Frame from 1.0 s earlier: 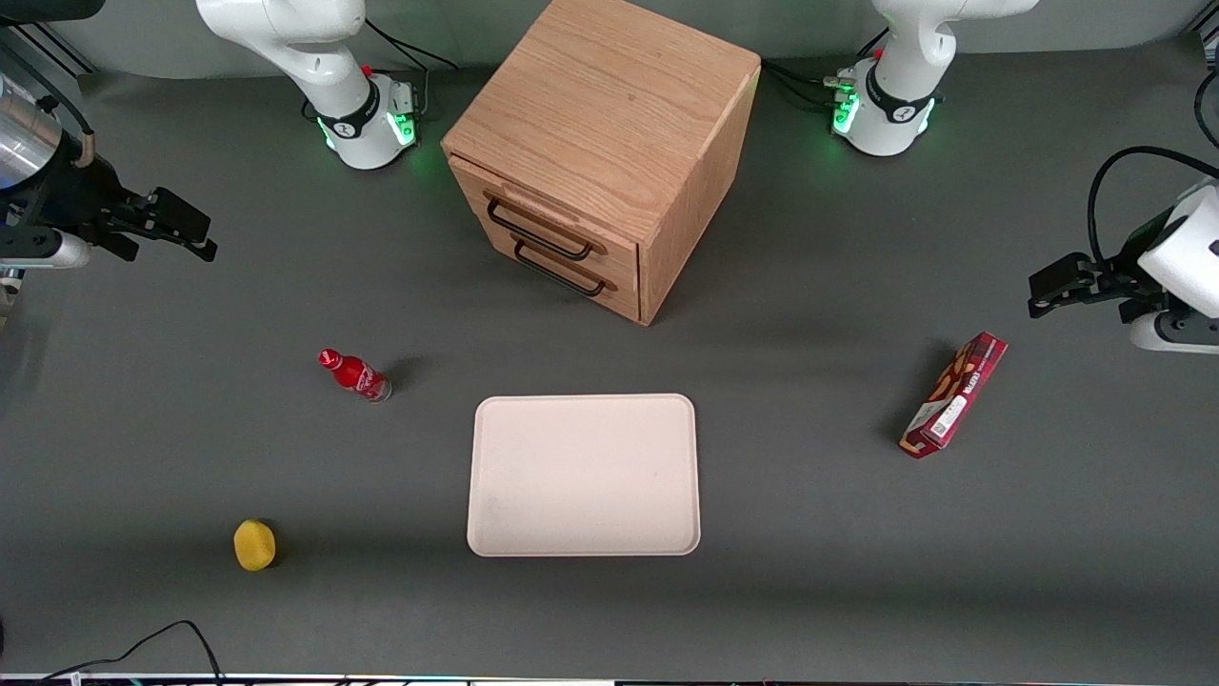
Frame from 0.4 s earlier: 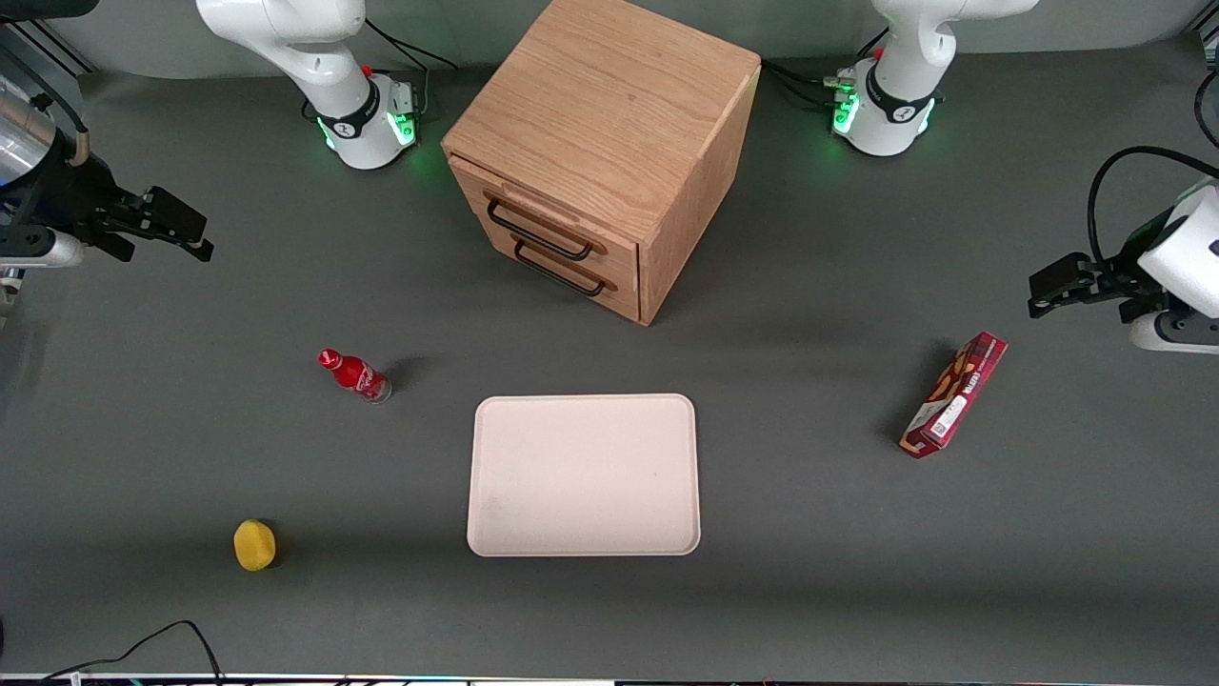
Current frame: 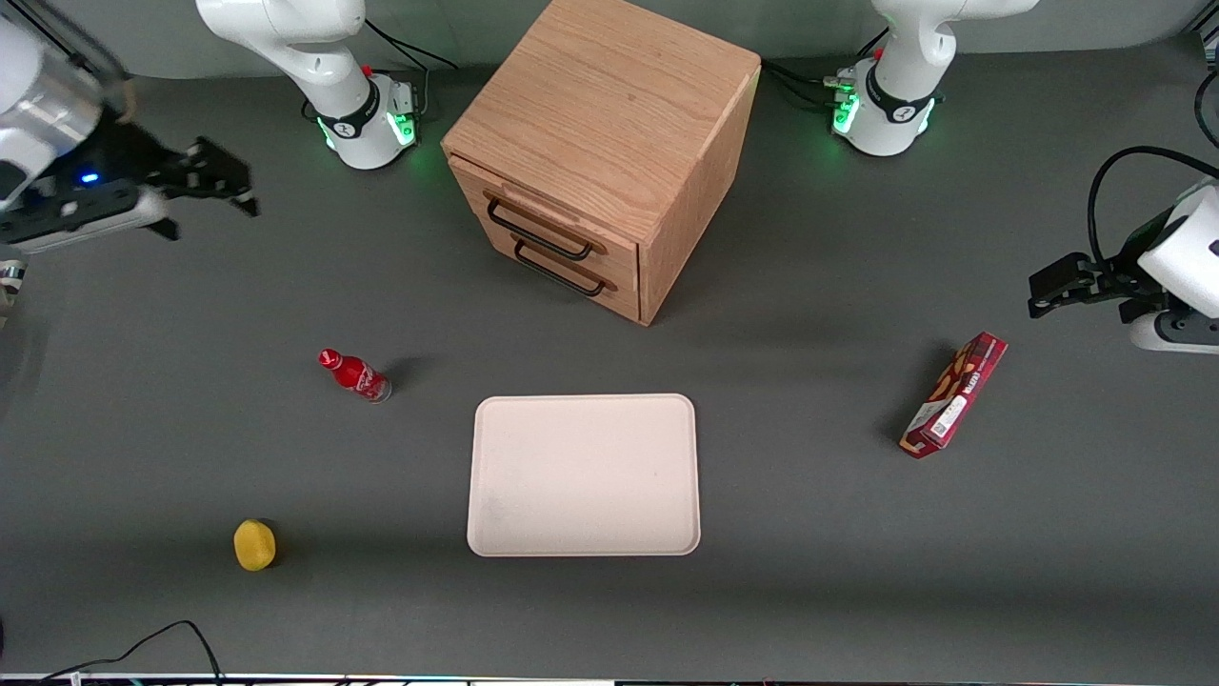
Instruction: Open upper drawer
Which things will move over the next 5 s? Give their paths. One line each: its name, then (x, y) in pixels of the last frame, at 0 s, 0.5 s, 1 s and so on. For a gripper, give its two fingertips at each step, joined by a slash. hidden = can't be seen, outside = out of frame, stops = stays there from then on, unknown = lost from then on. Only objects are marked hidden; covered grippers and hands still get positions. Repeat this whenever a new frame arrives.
wooden upper drawer with black handle: (589, 149) (589, 149) (589, 149) (589, 149) (589, 149) (589, 149) (587, 152) (573, 175) (553, 207) (531, 243) (509, 280)
gripper: (181, 233)/(254, 211) (356, 204)/(415, 157) (452, 249)/(494, 196) (500, 273)/(534, 224) (513, 274)/(547, 227) (515, 279)/(549, 233) (513, 287)/(546, 240) (502, 309)/(536, 263) (472, 351)/(505, 304) (443, 381)/(475, 333) (417, 414)/(450, 365)

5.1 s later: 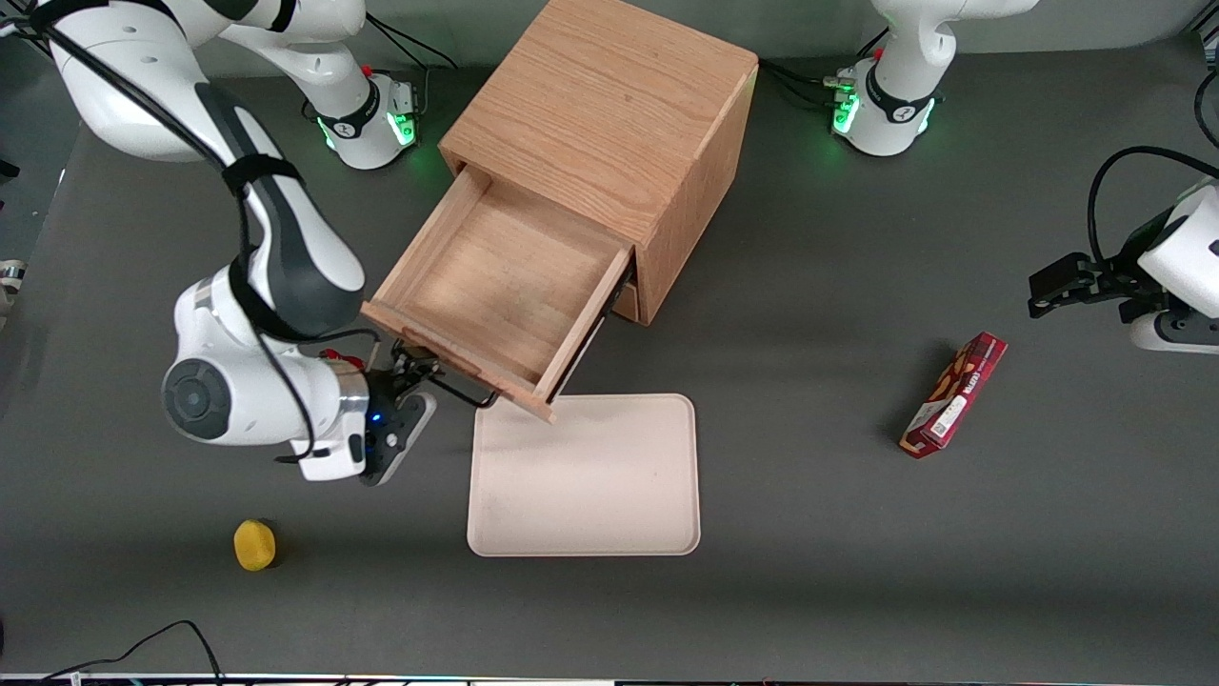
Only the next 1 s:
gripper: (405, 424)/(438, 375) (367, 418)/(401, 363) (273, 325)/(343, 290)

